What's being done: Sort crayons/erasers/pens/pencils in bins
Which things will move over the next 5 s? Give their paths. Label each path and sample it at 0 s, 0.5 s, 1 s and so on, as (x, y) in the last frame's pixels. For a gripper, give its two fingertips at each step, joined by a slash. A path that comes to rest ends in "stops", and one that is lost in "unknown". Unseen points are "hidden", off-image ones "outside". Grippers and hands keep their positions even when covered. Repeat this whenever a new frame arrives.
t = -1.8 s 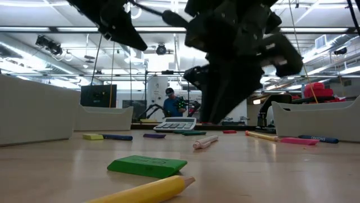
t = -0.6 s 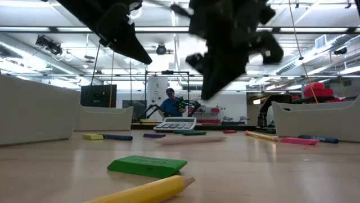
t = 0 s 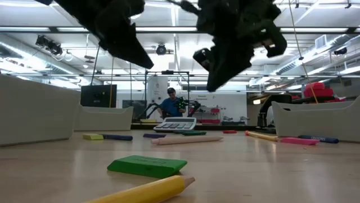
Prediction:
pale pink pen: (187, 140) (187, 140) (187, 140) (189, 139) (191, 139) (196, 139) (201, 139) stops
robot's left gripper: (153, 68)/(154, 67) (179, 100)/(182, 96) (170, 124)/(172, 122) (165, 127)/(166, 126) (161, 128)/(162, 128) (159, 129)/(160, 128) (159, 129)/(160, 128) (159, 129)/(160, 128) (164, 120)/(165, 119) (164, 118)/(164, 116) (169, 115)/(169, 114)
robot's right gripper: (212, 91)/(210, 91) (229, 121)/(228, 121) (215, 121)/(213, 120) (212, 141)/(207, 140) (221, 145)/(221, 145) (214, 130)/(214, 130) (232, 137)/(228, 136) (236, 123)/(231, 123) (242, 133)/(239, 133) (242, 142)/(238, 141) (240, 143)/(238, 143)

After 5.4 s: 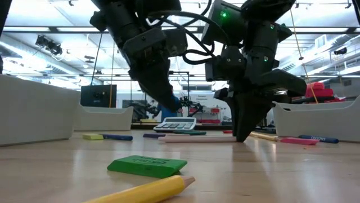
pale pink pen: (201, 139) (182, 123) (180, 116) (178, 109) (175, 101) (172, 104) (148, 85) (90, 74) (50, 71) (31, 70) hidden
robot's left gripper: (175, 111)/(176, 110) (176, 97)/(176, 95) (172, 100)/(173, 95) (170, 104)/(172, 100) (165, 108)/(166, 106) (161, 109)/(161, 109) (136, 89)/(137, 88) (81, 75)/(81, 75) (28, 66)/(29, 66) outside/(2, 70) (61, 69)/(63, 69)
robot's right gripper: (239, 142)/(237, 142) (221, 129)/(219, 129) (223, 125)/(221, 124) (215, 104)/(213, 104) (214, 104)/(212, 104) (215, 105)/(209, 104) (233, 112)/(228, 107) (239, 124)/(233, 119) (243, 133)/(236, 128) (241, 133)/(235, 129) (193, 110)/(193, 110)

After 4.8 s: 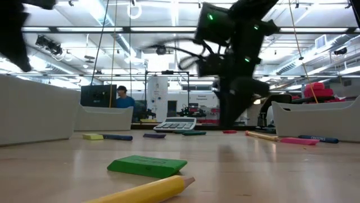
purple eraser: (155, 136) (155, 136) (155, 136) (154, 136) (155, 135) (156, 135) (157, 135) (165, 129) (197, 96) (201, 115) (204, 134)
robot's left gripper: (29, 71)/(31, 71) (104, 58)/(106, 58) (127, 47)/(128, 46) (126, 44)/(127, 42) (121, 40)/(123, 37) (120, 39)/(121, 36) (120, 39)/(121, 36) (120, 39)/(121, 36) (120, 39)/(121, 36) (119, 38)/(120, 35) (126, 35)/(128, 33)
robot's right gripper: (224, 128)/(220, 124) (172, 106)/(174, 107) (163, 118)/(166, 119) (151, 136)/(154, 135) (158, 139)/(161, 139) (162, 141)/(163, 140) (164, 143)/(167, 139) (164, 142)/(165, 140) (199, 90)/(199, 90) (245, 51)/(245, 52) (246, 97)/(245, 98)

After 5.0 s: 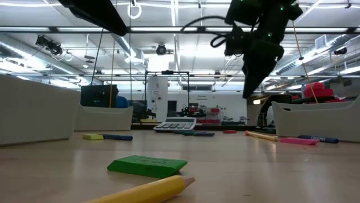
pink eraser: (299, 141) (299, 141) (296, 138) (294, 132) (297, 90) (313, 82) hidden hidden hidden hidden hidden
robot's left gripper: (126, 35)/(128, 33) (137, 49)/(140, 49) (143, 64)/(145, 65) (142, 62)/(144, 63) (155, 62)/(157, 63) (181, 75)/(181, 74) (180, 99)/(180, 99) (183, 100)/(184, 100) (203, 96)/(203, 96) (194, 114)/(194, 114) (187, 113)/(187, 113)
robot's right gripper: (246, 97)/(245, 98) (298, 110)/(296, 113) (300, 141)/(299, 142) (292, 140)/(292, 140) (290, 69)/(290, 69) (323, 91)/(323, 91) (313, 90)/(313, 89) (284, 88)/(284, 88) (247, 103)/(245, 102) (219, 111)/(215, 109) (216, 135)/(211, 132)

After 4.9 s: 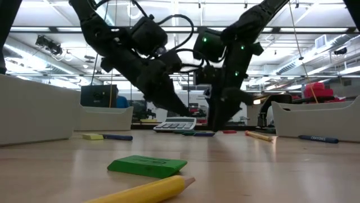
purple eraser: (204, 134) (204, 134) (204, 134) (204, 134) (204, 134) (204, 134) (221, 117) (238, 100) (252, 86) hidden hidden
robot's right gripper: (214, 132)/(210, 129) (212, 132)/(210, 130) (211, 133)/(211, 133) (214, 123)/(214, 124) (206, 117)/(206, 118) (207, 130)/(208, 130) (209, 138)/(209, 138) (222, 115)/(222, 116) (260, 77)/(260, 79) (311, 100)/(311, 101) (278, 88)/(278, 89)

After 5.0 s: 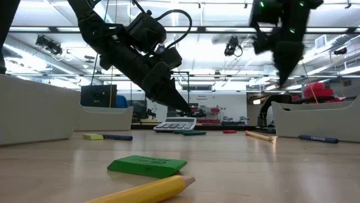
red eraser: (229, 132) (229, 132) (229, 132) (229, 131) (228, 129) (232, 124) (256, 57) (305, 78) (320, 105) hidden hidden
robot's right gripper: (278, 88)/(278, 89) (226, 93)/(222, 90) (227, 118)/(223, 117) (233, 132)/(227, 131) (232, 133)/(227, 131) (233, 124)/(232, 124) (256, 58)/(255, 59) (307, 83)/(306, 83) (317, 102)/(315, 102) (267, 93)/(266, 94) (255, 101)/(253, 102)

